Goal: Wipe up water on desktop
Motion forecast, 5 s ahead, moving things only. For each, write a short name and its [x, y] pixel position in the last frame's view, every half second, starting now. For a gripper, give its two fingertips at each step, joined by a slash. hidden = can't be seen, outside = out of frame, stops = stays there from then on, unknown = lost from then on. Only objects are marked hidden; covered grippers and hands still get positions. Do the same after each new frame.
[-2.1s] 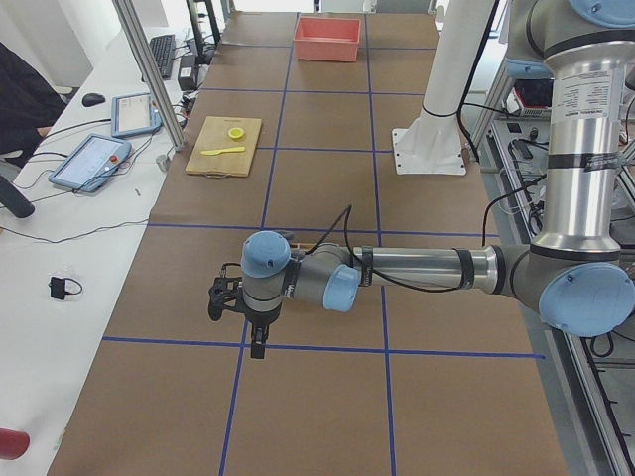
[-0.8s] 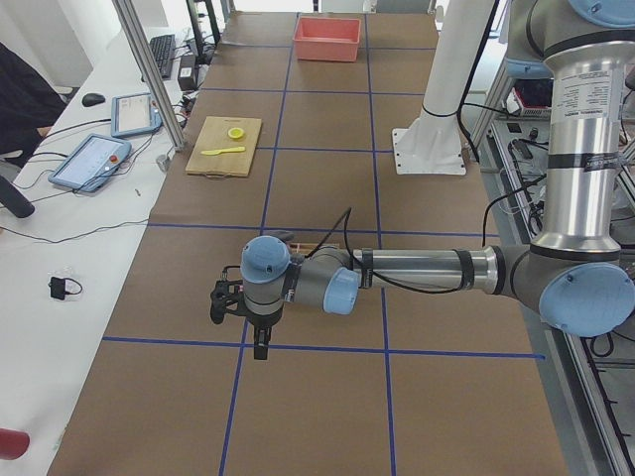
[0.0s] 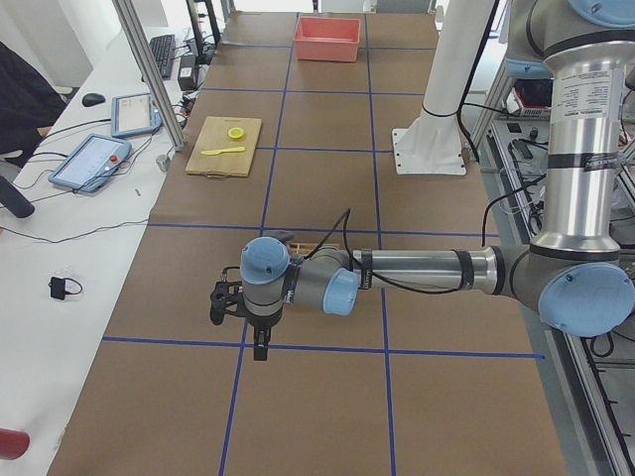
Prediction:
dark gray cloth: [276, 261] [276, 261] hidden hidden hidden hidden [276, 261] [276, 260] [274, 257] [273, 255] [266, 230]
robot's left gripper: [262, 352]/[266, 317] [261, 352]/[266, 316] [258, 348]/[263, 313] [259, 343]/[265, 308] [259, 327]/[263, 292] [266, 269]/[263, 239] [268, 259]/[263, 231] [270, 262]/[266, 236] [268, 253]/[267, 242] [266, 243]/[266, 241] [254, 232]/[254, 229]

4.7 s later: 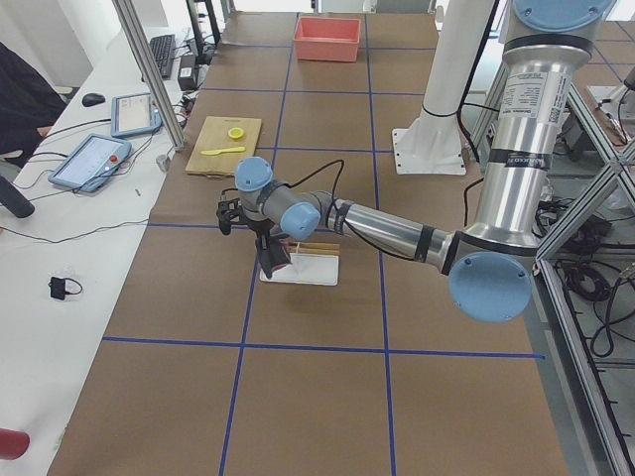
dark gray cloth: [273, 254] [262, 218] [252, 183] [260, 157] [276, 137] [292, 120] [300, 113] [306, 106] [312, 99] stops
robot's left gripper: [264, 243]/[263, 240] [248, 219]/[247, 217] [238, 171]/[237, 169] [255, 139]/[254, 138] [275, 129]/[274, 128] [284, 117]/[282, 115] [298, 102]/[296, 101] [306, 90]/[304, 89] stops
robot's right gripper: [315, 10]/[315, 2] [313, 10]/[312, 3] [307, 14]/[303, 9] [300, 25]/[293, 22] [299, 38]/[287, 37] [305, 67]/[292, 64] [313, 79]/[299, 77] [317, 84]/[302, 81] [318, 87]/[304, 85] stops

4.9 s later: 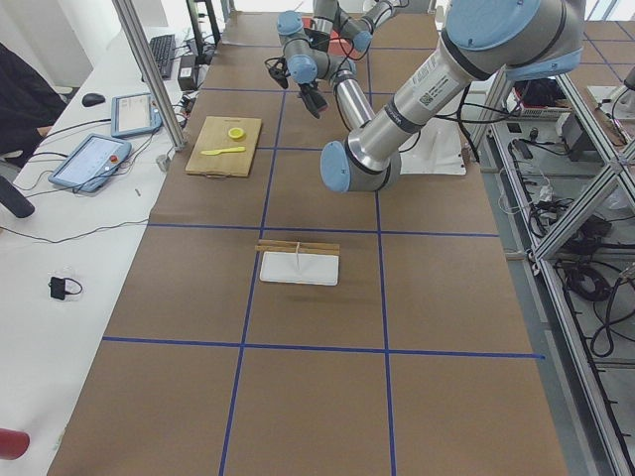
dark gray cloth: [313, 100] [313, 101] [312, 98] [309, 88] [306, 78] [300, 69] [309, 80] [319, 93] [329, 106] [338, 112] [332, 107]
robot's left gripper: [306, 93]/[305, 92] [306, 94]/[305, 92] [308, 99]/[299, 89] [293, 104]/[279, 87] [265, 133]/[253, 112] [252, 157]/[244, 133] [246, 190]/[242, 166] [241, 205]/[239, 180] [237, 209]/[235, 184] stops
robot's right gripper: [315, 89]/[308, 88] [312, 89]/[311, 89] [313, 87]/[312, 87] [312, 85]/[311, 85] [307, 73]/[306, 73] [301, 58]/[300, 57] [306, 67]/[306, 67] [317, 84]/[316, 84] [329, 101]/[328, 101] [344, 112]/[343, 112] [334, 109]/[334, 109]

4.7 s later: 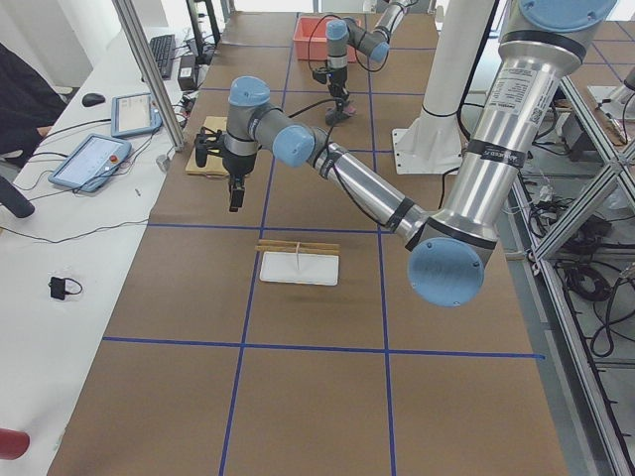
dark gray cloth: [340, 113] [328, 104] [316, 94] [308, 87] [319, 91] [331, 95] [340, 99] [324, 95] [307, 91] [283, 68] [275, 30]
robot's right gripper: [343, 112]/[342, 111] [328, 107]/[328, 106] [313, 95]/[313, 95] [304, 83]/[303, 83] [311, 82]/[311, 81] [329, 89]/[328, 89] [341, 96]/[341, 96] [333, 100]/[333, 100] [310, 93]/[310, 93] [288, 71]/[287, 71] [273, 23]/[273, 23]

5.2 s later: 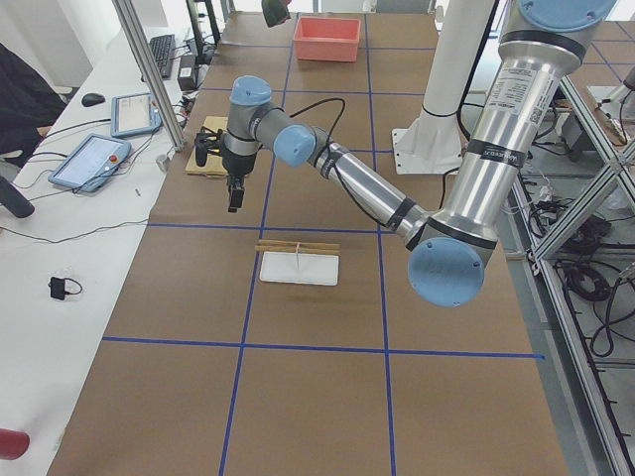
dark gray cloth: [276, 10] [302, 19] [320, 26] [322, 32] [324, 37] stops
robot's left gripper: [232, 211]/[232, 187] [232, 210]/[231, 186] [232, 209]/[232, 185] [236, 216]/[235, 192] [235, 228]/[237, 204] [238, 260]/[245, 235] [266, 305]/[269, 276] [285, 342]/[283, 308] stops
robot's right gripper: [276, 4]/[276, 4] [307, 5]/[307, 5] [323, 19]/[323, 18] [327, 23]/[323, 18] [324, 18]/[319, 10] [320, 12]/[316, 5] stops

